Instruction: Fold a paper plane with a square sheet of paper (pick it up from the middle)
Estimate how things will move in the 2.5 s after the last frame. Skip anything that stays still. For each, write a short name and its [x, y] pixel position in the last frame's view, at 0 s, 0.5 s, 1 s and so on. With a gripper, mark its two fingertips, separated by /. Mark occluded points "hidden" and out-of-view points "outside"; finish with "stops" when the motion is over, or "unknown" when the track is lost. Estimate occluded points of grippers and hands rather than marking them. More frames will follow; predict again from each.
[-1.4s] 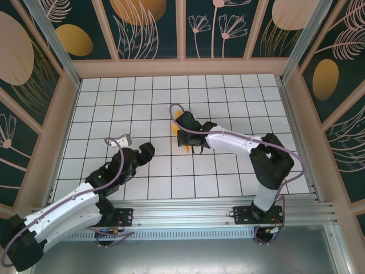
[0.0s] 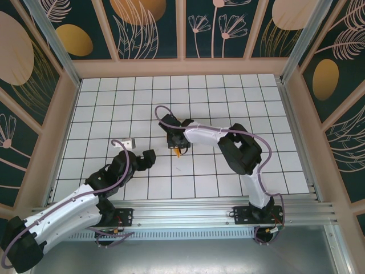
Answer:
robot's left gripper: [133, 154]/[151, 151] [131, 152]/[150, 150] [100, 141]/[121, 133] [91, 138]/[111, 130] [91, 132]/[112, 126] [92, 128]/[113, 122]
robot's right gripper: [176, 144]/[179, 144] [174, 132]/[181, 132] [247, 119]/[260, 125] [254, 129]/[267, 133] [248, 122]/[261, 123] [246, 123]/[265, 125]

